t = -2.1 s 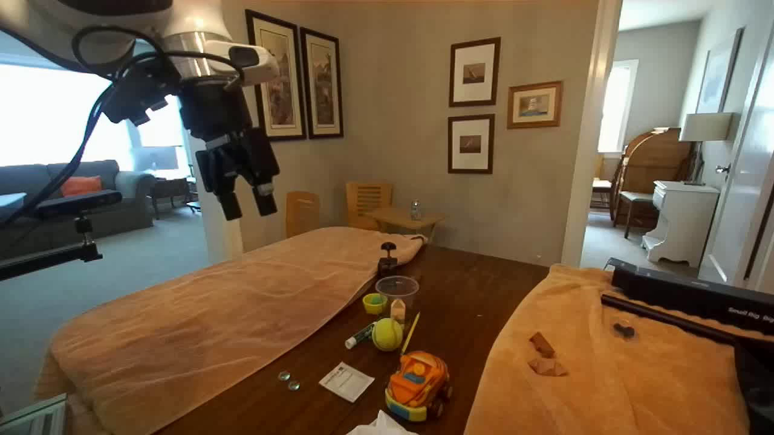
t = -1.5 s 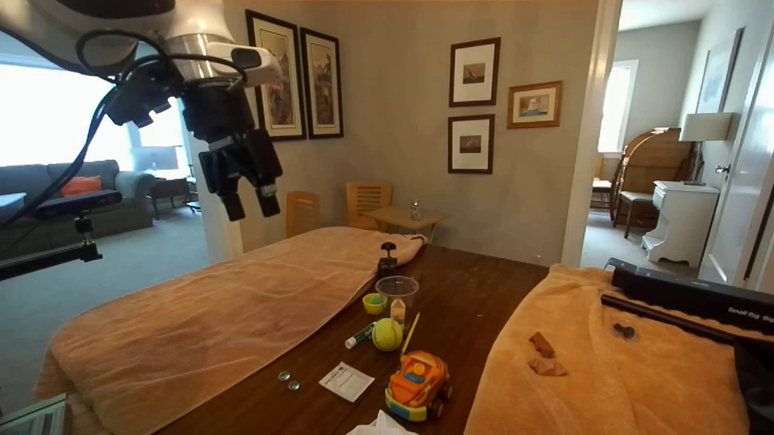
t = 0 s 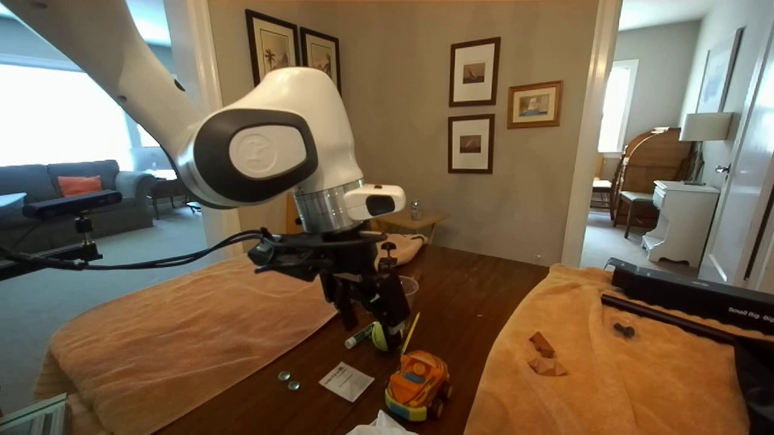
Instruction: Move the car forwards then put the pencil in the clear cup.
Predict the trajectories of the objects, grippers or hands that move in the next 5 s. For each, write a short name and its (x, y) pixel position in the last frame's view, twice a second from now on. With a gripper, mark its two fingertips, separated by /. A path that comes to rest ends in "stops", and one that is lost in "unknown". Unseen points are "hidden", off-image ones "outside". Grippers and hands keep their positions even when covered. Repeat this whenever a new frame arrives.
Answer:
orange toy car: (418, 385) (418, 385) (418, 385) (418, 385) (418, 385) (427, 375) (436, 362) (446, 350) (453, 341) (461, 329) (467, 320)
gripper: (396, 346)/(356, 329) (396, 377)/(350, 360) (404, 386)/(357, 370) (403, 398)/(356, 380) (394, 401)/(373, 391) (403, 405)/(403, 404) (420, 395)/(420, 395) (431, 366)/(431, 366) (441, 346)/(440, 346) (443, 334)/(443, 334) (453, 321)/(452, 321)

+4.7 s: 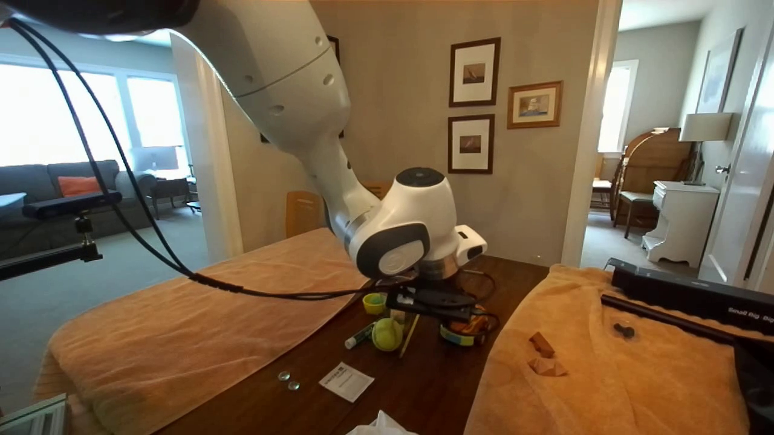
gripper: (447, 325)/(447, 325) (458, 319)/(457, 319) (464, 310)/(464, 310) (486, 310)/(466, 312) (454, 325)/(412, 323) (425, 331)/(384, 326) (430, 340)/(386, 333) (440, 350)/(394, 343) (436, 353)/(392, 349) (435, 352)/(392, 349) (437, 353)/(399, 351)

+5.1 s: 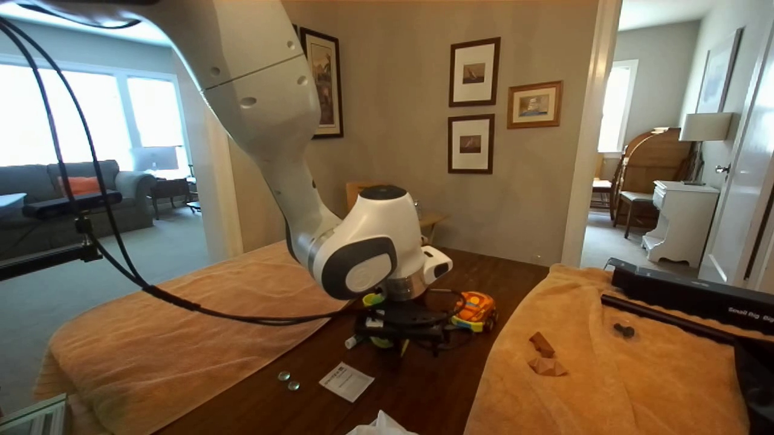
yellow pencil: (410, 334) (410, 334) (409, 335) (409, 335) (409, 335) (409, 335) (409, 335) (414, 332) (419, 326) (413, 303) (407, 281)
gripper: (435, 354)/(401, 351) (424, 354)/(409, 353) (426, 351)/(406, 349) (426, 349)/(407, 348) (421, 342)/(403, 341) (415, 345)/(400, 344) (412, 352)/(405, 351) (411, 352)/(407, 352) (421, 347)/(417, 347) (415, 334)/(411, 334) (409, 305)/(405, 306)

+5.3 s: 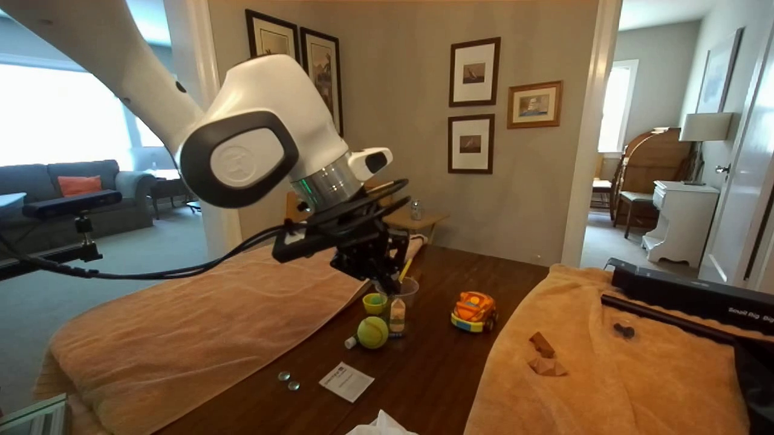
yellow pencil: (404, 269) (379, 277) (375, 278) (381, 278) (386, 281) (387, 275) (390, 277) (395, 282) (398, 288) (400, 288) (397, 297)
gripper: (398, 290)/(393, 291) (379, 274)/(374, 276) (382, 266)/(378, 269) (389, 279)/(384, 282) (391, 278)/(387, 280) (396, 266)/(392, 269) (399, 270)/(396, 273) (404, 276)/(401, 278) (407, 281)/(404, 283) (410, 280)/(407, 282) (411, 276)/(402, 283)

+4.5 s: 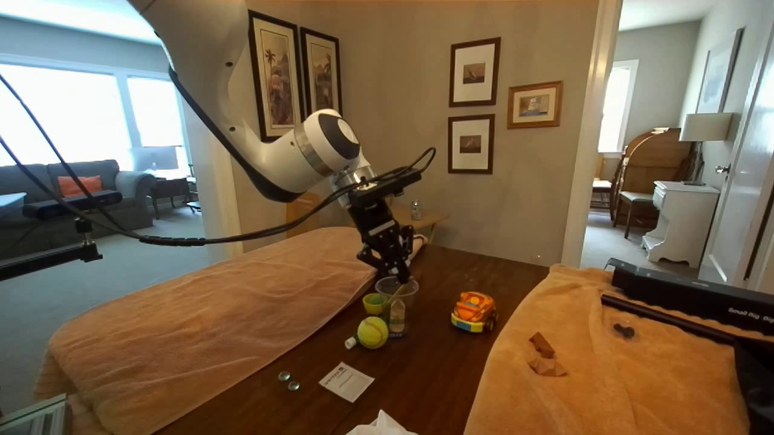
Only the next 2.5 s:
yellow pencil: (400, 288) (397, 297) (394, 304) stops
gripper: (410, 280)/(407, 282) (411, 277)/(402, 283) (415, 262)/(391, 280) (415, 236)/(380, 259) (365, 233)/(320, 249) (318, 245)/(269, 252)

